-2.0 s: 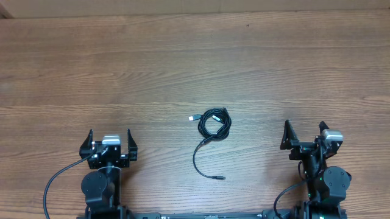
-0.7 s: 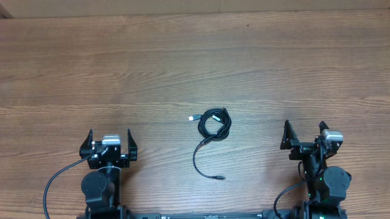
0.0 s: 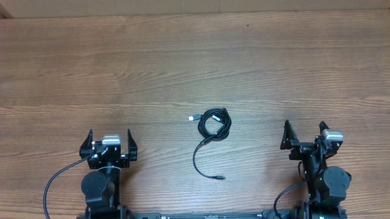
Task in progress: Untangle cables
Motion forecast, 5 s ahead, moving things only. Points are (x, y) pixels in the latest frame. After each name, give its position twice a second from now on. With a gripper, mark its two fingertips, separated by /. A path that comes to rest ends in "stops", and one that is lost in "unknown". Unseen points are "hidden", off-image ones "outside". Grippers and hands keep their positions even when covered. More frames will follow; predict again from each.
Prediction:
robot's left gripper: (93, 131)/(127, 130) (93, 131)/(127, 130) (93, 131)/(127, 130) (93, 131)/(127, 130) (93, 131)/(127, 130) (93, 123)/(129, 124) (14, 140)/(90, 143) (6, 34)/(91, 64) (25, 7)/(103, 41) (60, 39)/(125, 66) (104, 59)/(144, 80)
robot's right gripper: (288, 122)/(320, 123) (282, 122)/(315, 112) (332, 108)/(382, 102) (288, 59)/(317, 70) (281, 66)/(308, 76) (286, 71)/(315, 81) (256, 77)/(287, 78) (224, 102)/(257, 89) (223, 98)/(257, 88) (223, 103)/(257, 92) (220, 101)/(253, 92)

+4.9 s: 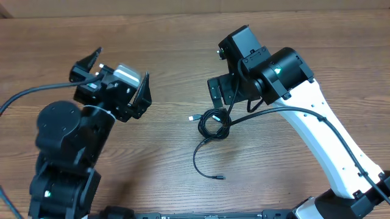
black cable with USB-A plug: (214, 123) (214, 123) (214, 123) (214, 123) (214, 123) (213, 123) (214, 122) (221, 122) (235, 125) (249, 128) (246, 138)
black cable with slim silver plugs: (211, 137) (211, 137) (211, 137) (211, 137) (211, 137) (212, 137) (217, 126) (227, 114) (246, 105) (265, 96) (268, 104)
robot's left gripper: (102, 53)/(145, 76) (125, 85)/(160, 98) (134, 92)/(166, 99) (129, 94)/(162, 98) (129, 94)/(161, 98) (129, 94)/(161, 98) (130, 93)/(162, 97) (145, 104)/(175, 106) (164, 132)/(188, 136) (173, 129)/(195, 135) (234, 131)/(252, 143)
robot's right gripper: (217, 96)/(251, 86) (228, 131)/(260, 128) (204, 131)/(230, 145) (206, 141)/(222, 159) (204, 139)/(214, 150) (207, 143)/(207, 144) (221, 122)/(221, 122) (239, 86)/(239, 86) (252, 75)/(252, 75) (320, 31)/(320, 31) (331, 32)/(331, 32)

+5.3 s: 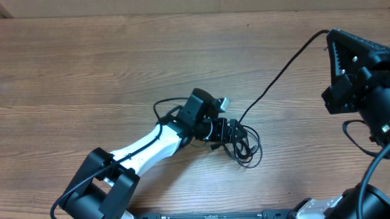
black cable with USB-A plug: (241, 145) (240, 137) (242, 125) (229, 100) (202, 81) (197, 79) (199, 79) (204, 106) (218, 128) (237, 135) (257, 142)
black cable with slim silver plugs: (267, 111) (271, 109) (273, 111) (254, 113) (225, 98) (219, 95) (219, 96) (219, 110) (238, 119) (268, 120) (299, 120)
robot's left gripper: (228, 133)/(246, 134) (233, 129)/(233, 129) (235, 114)/(235, 114) (228, 99)/(228, 99) (188, 74)/(188, 74) (188, 74)/(188, 74) (192, 76)/(192, 76) (194, 78)/(197, 76) (194, 85)/(194, 85) (181, 96)/(181, 96) (186, 100)/(187, 100)
robot's right gripper: (337, 39)/(337, 39) (359, 49)/(359, 49) (354, 48)/(364, 48) (290, 51)/(345, 51) (217, 91)/(257, 93) (205, 96)/(224, 97) (204, 93)/(220, 94) (210, 94)/(210, 94) (214, 91)/(214, 91) (284, 19)/(284, 19) outside

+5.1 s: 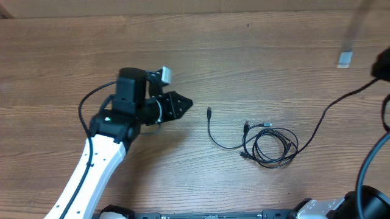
black cable with USB-A plug: (261, 143) (261, 143) (261, 143) (261, 143) (261, 143) (253, 133) (232, 104) (195, 86) (158, 82) (130, 86) (113, 103)
black cable with slim silver plugs: (305, 120) (303, 119) (301, 119) (300, 118) (298, 117) (290, 106) (275, 89) (268, 82) (262, 78) (259, 82) (267, 103)
robot's left gripper: (192, 104)/(194, 104) (229, 149)/(235, 156) (259, 156)/(262, 173) (260, 150)/(263, 168) (265, 154)/(267, 172) (267, 156)/(267, 157) (254, 99)/(255, 99) (181, 71)/(182, 71) (98, 64)/(99, 64) (69, 69)/(69, 69) (65, 71)/(65, 71)
robot's right gripper: outside outside (387, 13)/(388, 14) (385, 14)/(385, 14) (366, 9)/(366, 9) (361, 9)/(361, 9) (360, 11)/(360, 11) (384, 10)/(384, 10) outside outside outside

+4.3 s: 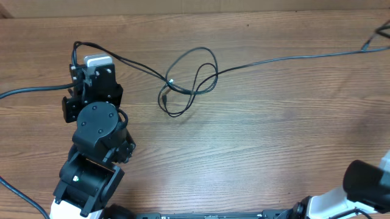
black cable with USB-A plug: (137, 79) (120, 96) (111, 107) (116, 107) (120, 108) (125, 108) (129, 108) stops
black cable with slim silver plugs: (256, 73) (264, 94) (268, 107) stops
robot's left gripper: (73, 67)/(73, 67) (65, 71)/(66, 71) (65, 72)/(65, 72) (41, 84)/(41, 84) (63, 88)/(63, 88) (90, 88)/(90, 88) (99, 89)/(100, 89) (100, 89)/(100, 89) (102, 94)/(102, 94) (109, 96)/(110, 96) (110, 95)/(110, 95)
robot's right gripper: outside outside (352, 21)/(381, 39) (246, 65)/(275, 62) (184, 120)/(204, 98) (187, 141)/(203, 118) (177, 143)/(190, 120) (184, 128)/(184, 128) (192, 61)/(192, 61) (271, 42)/(275, 41) (191, 107)/(208, 93)

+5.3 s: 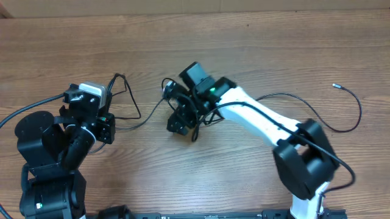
black cable with USB-A plug: (132, 109) (132, 109) (133, 105) (140, 103) (146, 102) (145, 100) (145, 100) (145, 99) (146, 99) (148, 99) (154, 101)
black cable with slim silver plugs: (266, 106) (267, 105) (262, 97) (315, 99) (354, 108) (341, 149) (337, 160) (333, 171) stops
robot's left gripper: (110, 95)/(110, 95) (110, 95)/(110, 95) (110, 95)/(111, 95) (111, 94)/(111, 94) (111, 94)/(111, 94) (109, 89)/(109, 89) (111, 85)/(111, 85) (111, 85)/(111, 85) (113, 85)/(113, 85) (119, 87)/(119, 87) (119, 97)/(120, 98)
robot's right gripper: (171, 127)/(184, 109) (185, 114)/(186, 114) (202, 27)/(202, 27) outside outside outside outside outside outside (378, 112)/outside (295, 119)/(321, 136)

